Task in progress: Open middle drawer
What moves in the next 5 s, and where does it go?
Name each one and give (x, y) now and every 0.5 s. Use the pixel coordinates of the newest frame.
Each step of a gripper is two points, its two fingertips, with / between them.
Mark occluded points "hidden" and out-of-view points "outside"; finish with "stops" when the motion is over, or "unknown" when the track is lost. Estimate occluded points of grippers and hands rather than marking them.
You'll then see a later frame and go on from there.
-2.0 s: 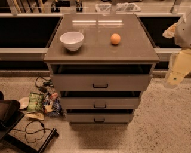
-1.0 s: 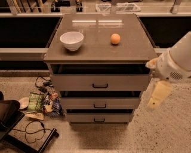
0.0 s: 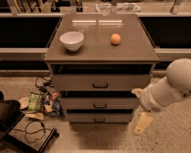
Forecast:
robot gripper: (132, 91)/(136, 134) (120, 104)/(124, 144) (115, 106)/(118, 143) (112, 105)/(115, 139) (113, 104)/(115, 136) (114, 103)/(115, 136) (115, 101)/(117, 133) (117, 96)/(119, 127) (119, 92)/(121, 123) (121, 93)/(123, 124) (122, 94)/(125, 124)

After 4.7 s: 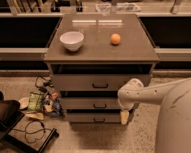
gray drawer with black handle: (100, 101) (100, 101) (100, 101) (100, 101) (100, 101) (100, 101) (100, 101) (100, 101) (100, 102) (100, 104) (100, 105)
robot gripper: (122, 94)/(124, 124) (122, 94)/(125, 124) (121, 93)/(125, 123) (120, 94)/(125, 123) (120, 94)/(124, 122) (120, 94)/(123, 121) (120, 94)/(121, 120) (120, 95)/(122, 119) (121, 100)/(121, 114) (121, 104)/(122, 110) (122, 106)/(122, 111)

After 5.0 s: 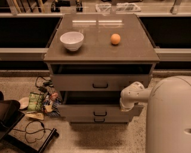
robot gripper: (122, 106)/(122, 111) (122, 106)/(122, 111) (122, 105)/(123, 114) (123, 104)/(124, 120) (124, 103)/(126, 126) (124, 105)/(126, 124) (125, 106)/(126, 122) stops

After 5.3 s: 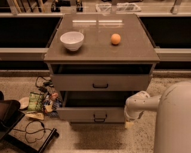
gray drawer with black handle: (100, 106) (100, 106) (100, 107) (100, 107) (100, 107) (100, 107) (100, 107) (100, 110) (100, 112) stops
robot gripper: (125, 106)/(127, 128) (126, 103)/(129, 133) (127, 100)/(132, 129) (127, 100)/(131, 129) (127, 100)/(130, 128) (128, 103)/(130, 128) (127, 108)/(129, 126) (128, 116)/(130, 123) (130, 120)/(131, 126) (130, 121)/(131, 127) (130, 122)/(132, 127)

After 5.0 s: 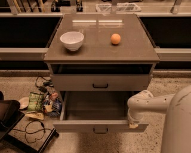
gray drawer with black handle: (100, 113) (100, 113) (100, 113) (100, 113) (100, 114) (100, 116) (100, 117) stops
robot gripper: (130, 122)/(132, 127) (130, 121)/(132, 130) (131, 119)/(133, 135) (131, 113)/(134, 141) (134, 119)/(137, 145) (137, 127)/(140, 147) (137, 133)/(139, 141) (137, 133)/(139, 141) stops

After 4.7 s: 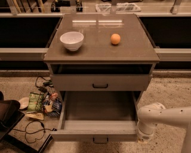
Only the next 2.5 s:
robot gripper: (137, 134)/(139, 142) (138, 133)/(140, 143) (138, 130)/(142, 148) (141, 122)/(148, 150) (150, 109)/(162, 144) (158, 96)/(177, 137)

